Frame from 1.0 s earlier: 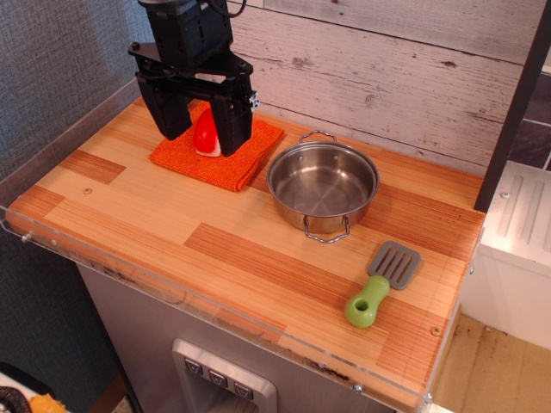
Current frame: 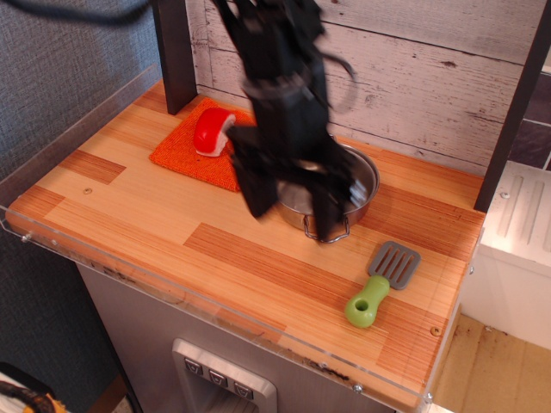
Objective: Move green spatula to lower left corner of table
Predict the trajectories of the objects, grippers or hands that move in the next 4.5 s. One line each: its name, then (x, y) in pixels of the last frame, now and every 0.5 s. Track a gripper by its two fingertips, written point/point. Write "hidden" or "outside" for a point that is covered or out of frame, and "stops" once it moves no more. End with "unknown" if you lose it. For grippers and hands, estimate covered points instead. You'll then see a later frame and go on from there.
green-handled spatula: (382, 284) (382, 284) (382, 275) (335, 231) (253, 137) (142, 155) (71, 181) (92, 195) (102, 195) (102, 195)
black robot gripper: (261, 212)/(324, 237) (323, 280)/(385, 307) (359, 285)/(389, 302) (311, 240)/(341, 257) (225, 143)/(257, 158) (120, 159)/(145, 173) (53, 183)/(74, 196) (74, 196)/(98, 209) (83, 176)/(123, 196) (123, 145)/(169, 168)

